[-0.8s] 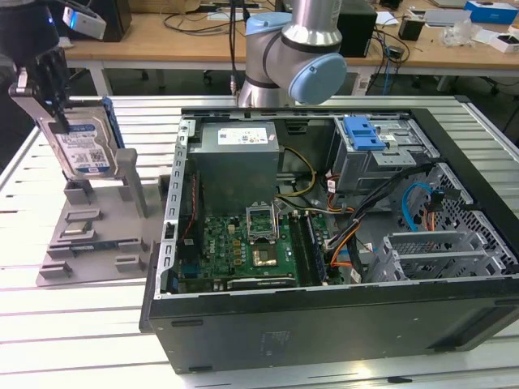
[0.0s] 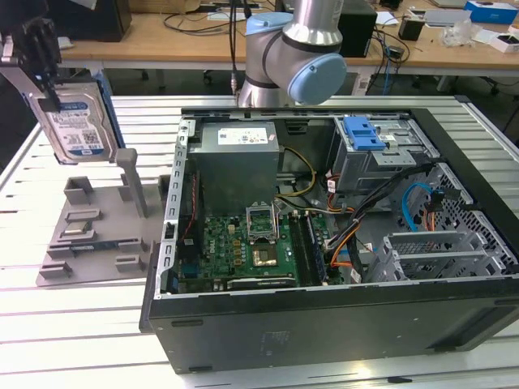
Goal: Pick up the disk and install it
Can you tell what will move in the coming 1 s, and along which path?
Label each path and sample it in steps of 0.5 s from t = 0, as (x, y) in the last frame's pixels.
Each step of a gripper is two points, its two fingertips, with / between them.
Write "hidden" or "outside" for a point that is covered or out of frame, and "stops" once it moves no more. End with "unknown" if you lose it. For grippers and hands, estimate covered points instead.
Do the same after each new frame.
hard disk in blue caddy: (76, 121) (71, 107) (64, 91)
gripper: (59, 99)/(53, 110) (53, 85)/(48, 95) (46, 68)/(40, 78)

